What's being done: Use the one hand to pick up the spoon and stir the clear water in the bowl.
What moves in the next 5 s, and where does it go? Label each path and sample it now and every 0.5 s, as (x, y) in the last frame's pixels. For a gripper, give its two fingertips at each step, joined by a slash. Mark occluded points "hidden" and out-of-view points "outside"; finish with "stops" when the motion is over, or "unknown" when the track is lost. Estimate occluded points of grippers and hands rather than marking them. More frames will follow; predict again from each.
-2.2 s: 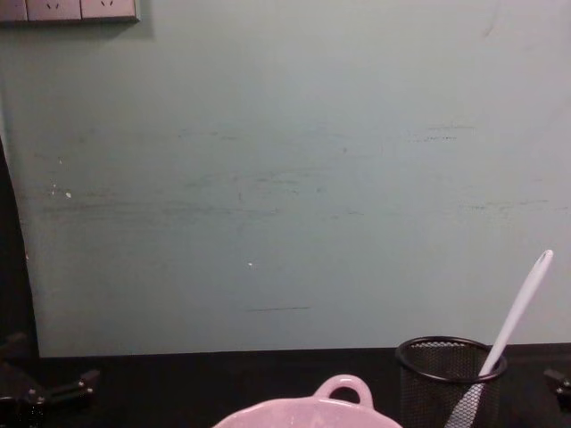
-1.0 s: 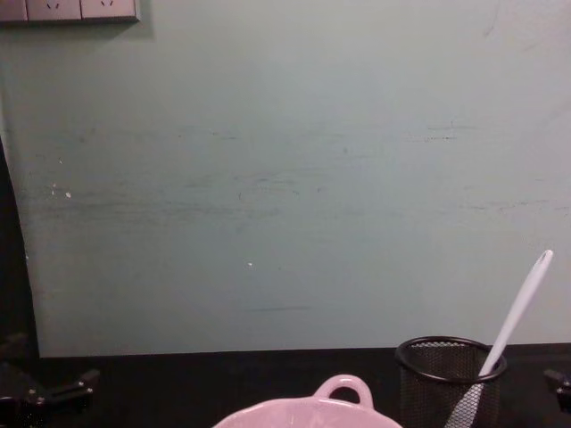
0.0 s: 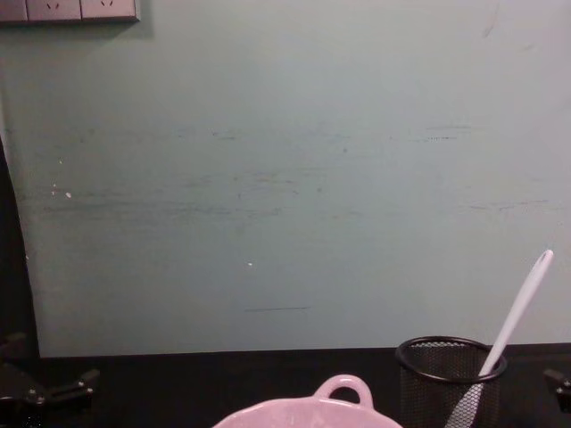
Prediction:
white spatula: (495, 353) (495, 353) (495, 353) (495, 353) (495, 353) (495, 353) (495, 353) (495, 353) (494, 353) (490, 348) (483, 331)
robot's right gripper: (555, 380)/outside (563, 373)/outside (562, 319)/outside (537, 286)/outside (497, 284)/(559, 315) (482, 280)/(546, 307) (480, 278)/(542, 304) (486, 280)/(536, 301) (502, 287)/(523, 296) (510, 290)/(519, 294) (487, 255)/(496, 256)

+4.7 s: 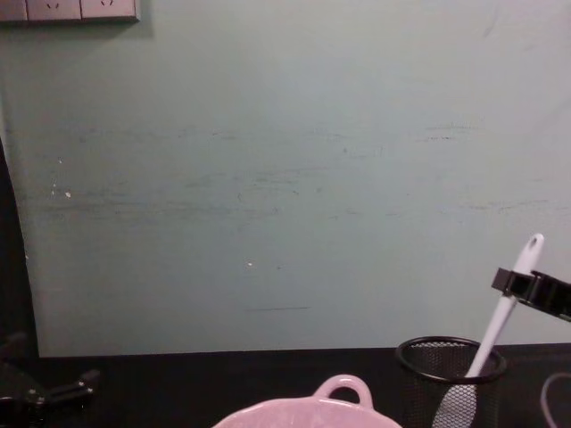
white spatula: (487, 344) (480, 322) (470, 258) (450, 204) (386, 226) (330, 263) (250, 343) (255, 340) (255, 337) (262, 323) (264, 340)
robot's right gripper: (503, 279)/(511, 282) (481, 246)/(490, 246) (476, 196)/(485, 195) (444, 112)/(453, 111) (374, 102)/(383, 103) (325, 174)/(333, 175) (235, 261)/(244, 259) (241, 257)/(250, 255) (242, 255)/(251, 253) (243, 241)/(252, 238) (245, 263)/(254, 260)

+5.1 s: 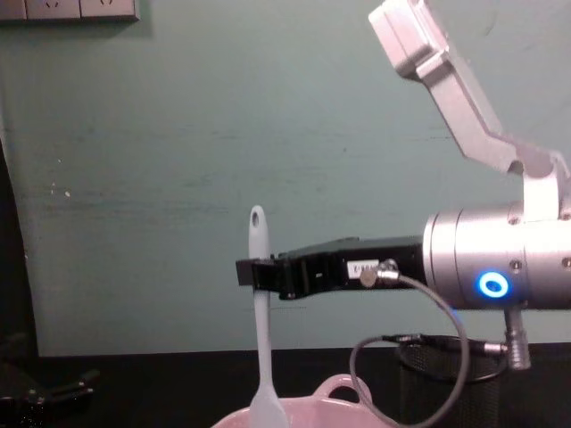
white spatula: (264, 345) (259, 361) (278, 370) (285, 372) (277, 365) (274, 361) (294, 374) (262, 381) (243, 367) (290, 356) (309, 368)
robot's right gripper: (245, 269)/(254, 266) (240, 288)/(248, 285) (268, 292)/(276, 288) (240, 302)/(249, 297) (210, 298)/(219, 293) (256, 288)/(264, 283) (296, 292)/(304, 287) (240, 302)/(249, 297) (213, 296)/(222, 291) (274, 284)/(283, 279) (299, 297)/(308, 292)

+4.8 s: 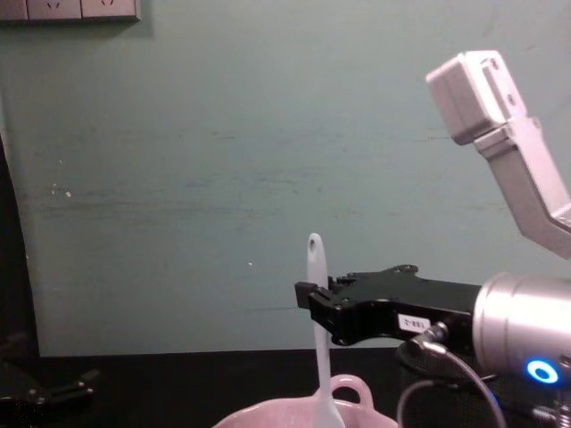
white spatula: (324, 365) (287, 373) (250, 382) (291, 373) (285, 385) (257, 389) (283, 375) (314, 377) (277, 391) (267, 395) (297, 393)
robot's right gripper: (304, 291)/(312, 287) (262, 311)/(272, 306) (224, 305)/(234, 300) (276, 294)/(285, 290) (284, 309)/(294, 304) (218, 313)/(228, 308) (249, 301)/(258, 296) (295, 302)/(305, 297) (243, 312)/(253, 308) (213, 314)/(223, 310) (260, 307)/(270, 302)

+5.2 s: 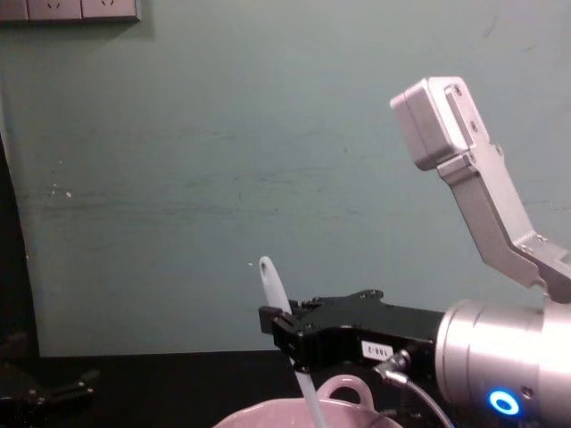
white spatula: (310, 392) (292, 388) (275, 383) (269, 374) (269, 363) (297, 277) (366, 213) (436, 213) (492, 237) (485, 252) (478, 270)
robot's right gripper: (268, 317)/(277, 312) (212, 319)/(223, 314) (209, 308)/(219, 303) (256, 303)/(265, 298) (237, 292)/(247, 288) (264, 182)/(273, 180) (338, 117)/(348, 115) (454, 126)/(465, 126) (493, 151)/(503, 152) (483, 167)/(492, 168) (480, 189)/(489, 190)

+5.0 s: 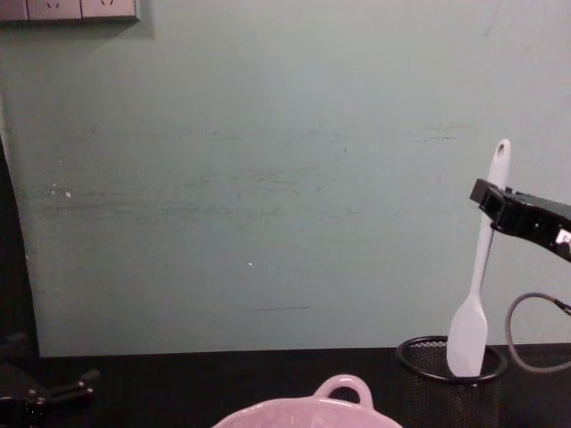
white spatula: (478, 270) (480, 297) (479, 321) (481, 334) (484, 341) (487, 348) (490, 354) (486, 355) (480, 354) stops
robot's right gripper: (480, 189)/(489, 190) (483, 213)/(492, 215) (481, 236)/(490, 238) (484, 250)/(492, 252) (488, 264)/(497, 265) (489, 269)/(498, 270) (474, 265)/(506, 270) (458, 262)/(521, 272) (446, 255)/(512, 262) (472, 254)/(545, 265) (556, 302)/outside

